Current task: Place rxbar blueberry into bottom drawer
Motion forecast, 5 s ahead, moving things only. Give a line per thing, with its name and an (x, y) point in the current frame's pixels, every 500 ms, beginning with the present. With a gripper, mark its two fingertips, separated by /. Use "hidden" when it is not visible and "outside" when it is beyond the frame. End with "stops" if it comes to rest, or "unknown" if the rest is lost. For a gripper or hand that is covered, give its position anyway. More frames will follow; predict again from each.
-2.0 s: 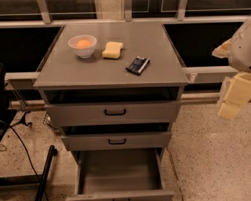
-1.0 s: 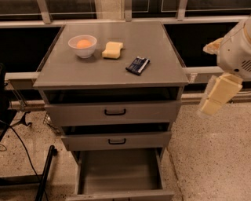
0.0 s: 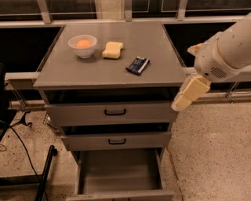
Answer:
robot gripper with cream fingers: (175, 108)/(188, 50) (159, 105)/(172, 51) (143, 102)/(156, 51) (133, 99)/(148, 51) (134, 96)/(154, 49) (132, 88)/(152, 48) (133, 73)/(144, 53) (131, 72)/(142, 53) (129, 72)/(139, 54) (129, 72)/(136, 57) (128, 71)/(134, 61)

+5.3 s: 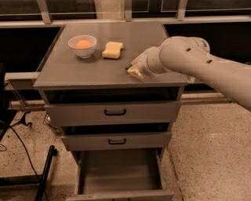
robot gripper with cream fingers: (128, 71)/(132, 63) (128, 71)/(133, 63) (128, 71)/(133, 64) (129, 71)/(133, 64) (130, 69)/(133, 64) (130, 69)/(133, 64) (129, 66)/(132, 62) (128, 63)/(130, 60) (128, 63)/(130, 60) (128, 63)/(130, 60) (124, 70)/(133, 53)

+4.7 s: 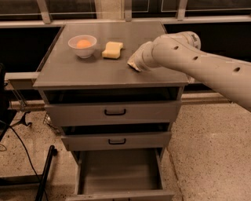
robot gripper with cream fingers: (128, 63)/(130, 60) (124, 71)/(134, 51) (123, 74)/(138, 45) (126, 66)/(131, 56) (126, 66)/(132, 56) (125, 68)/(133, 53) (127, 66)/(133, 56) (128, 67)/(133, 57) (129, 68)/(135, 58) (130, 67)/(136, 60) (133, 65)/(136, 61)

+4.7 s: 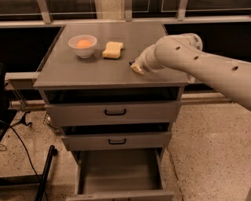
dark blue rxbar blueberry: (140, 62) (140, 62) (138, 61) (135, 59) (133, 54) (135, 51) (138, 48) (138, 47) (139, 49) (143, 53) (145, 59)
robot gripper with cream fingers: (131, 66)/(136, 60) (133, 65)/(136, 61) (132, 63)/(134, 59) (129, 60)/(131, 57) (127, 54)/(128, 51) (131, 46)/(132, 43) (135, 41)/(135, 38) (135, 39)/(136, 37) (137, 41)/(137, 38) (141, 45)/(141, 41) (143, 50)/(143, 47)

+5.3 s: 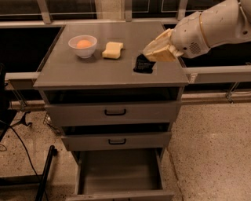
dark blue rxbar blueberry: (145, 64) (145, 79) (145, 86) (143, 105) (137, 125) (135, 127) (133, 132) (131, 141) (129, 150) (129, 152) (129, 155)
robot gripper with cream fingers: (144, 55)/(144, 52) (145, 72)/(145, 69) (146, 79)/(146, 76) (144, 100)/(144, 97) (139, 121)/(138, 118) (137, 124)/(137, 121) (136, 130)/(135, 127) (134, 138)/(133, 136) (131, 148)/(131, 145) (131, 149)/(131, 146) (132, 153)/(132, 151)

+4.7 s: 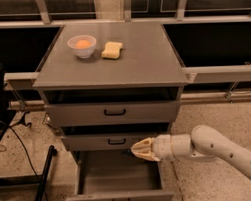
dark blue rxbar blueberry: (129, 153) (129, 156) (129, 160) (127, 164) (126, 167) (124, 168) (123, 170) (123, 171) (124, 172) (124, 173) (122, 171)
robot gripper with cream fingers: (131, 150)/(131, 148) (132, 155)/(132, 152) (132, 159)/(131, 156) (130, 163)/(130, 160) (129, 167)/(129, 164) (127, 168)/(127, 165) (125, 169)/(125, 166) (124, 171)/(124, 168) stops

